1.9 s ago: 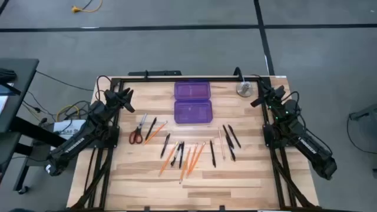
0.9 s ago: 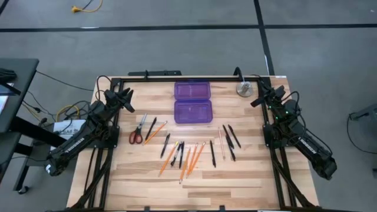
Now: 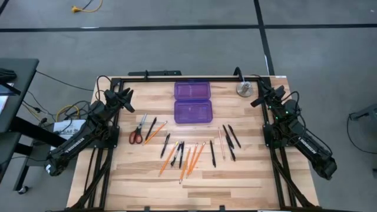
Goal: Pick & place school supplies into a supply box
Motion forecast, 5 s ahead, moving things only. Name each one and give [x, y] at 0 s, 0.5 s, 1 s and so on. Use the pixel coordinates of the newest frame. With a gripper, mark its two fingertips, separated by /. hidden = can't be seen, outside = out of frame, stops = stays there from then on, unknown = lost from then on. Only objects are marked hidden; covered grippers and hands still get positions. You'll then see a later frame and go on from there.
robot's left gripper: [131, 89]/[134, 90] [131, 89]/[134, 90] [131, 89]/[134, 90] [134, 91]/[136, 92] [145, 118]/[144, 121] [145, 118]/[144, 121] [150, 113]/[150, 116] [153, 129]/[152, 133] stops
robot's right gripper: [257, 81]/[257, 81] [257, 81]/[257, 81] [257, 81]/[257, 81] [260, 79]/[260, 79] [258, 80]/[258, 80] [247, 91]/[247, 91] [226, 100]/[226, 100] [228, 110]/[228, 110] [234, 126]/[234, 126] [234, 129]/[234, 129] [234, 129]/[235, 128]

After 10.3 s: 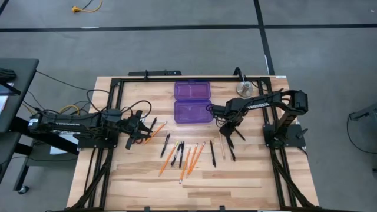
black pen: [236, 131] [237, 131] [238, 126] [230, 119] [216, 110] [202, 100] [200, 102] [200, 103] [199, 106] [195, 111] [193, 116]
robot's right gripper: [232, 128]/[235, 125] [234, 127]/[234, 127] [235, 123]/[236, 123] [227, 117]/[227, 117] [204, 100]/[204, 100] [194, 97]/[194, 97] [194, 102]/[194, 102] [193, 102]/[194, 102] [191, 107]/[191, 106] [192, 108]/[192, 106] [199, 111]/[200, 108]

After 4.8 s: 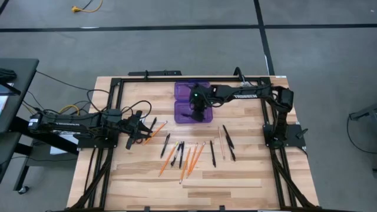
robot's right gripper: [193, 109]/[194, 106] [215, 118]/[216, 115] [231, 110]/[233, 108] [225, 129]/[227, 127] [225, 129]/[228, 126] [225, 127]/[229, 124] [226, 127]/[229, 125] [224, 128]/[228, 125] stops

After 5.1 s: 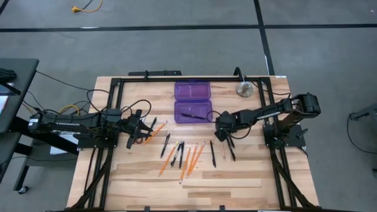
black pen: [229, 137] [232, 135] [232, 134] [226, 125] [209, 110] [196, 103] [193, 108] [193, 112] stops
robot's right gripper: [224, 129]/[227, 127] [226, 129]/[226, 129] [227, 128]/[227, 128] [219, 118]/[219, 118] [204, 96]/[204, 96] [188, 101]/[188, 101] [188, 105]/[189, 103] [207, 107]/[208, 103] [229, 128]/[231, 125] [226, 140]/[229, 139] [229, 143]/[231, 142]

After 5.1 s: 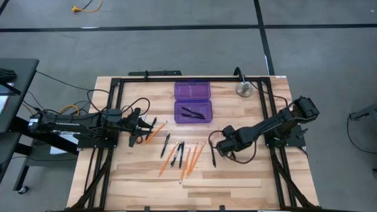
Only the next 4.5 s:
black pen: [231, 148] [233, 148] [234, 146] [234, 144] [219, 131] [203, 119] [193, 111] stops
robot's right gripper: [228, 143]/[231, 142] [228, 143]/[230, 142] [229, 139]/[230, 139] [229, 138]/[230, 138] [225, 127]/[225, 127] [201, 98]/[201, 98] [192, 100]/[192, 100] [191, 103]/[193, 100] [199, 111]/[202, 109] [219, 133]/[222, 130]

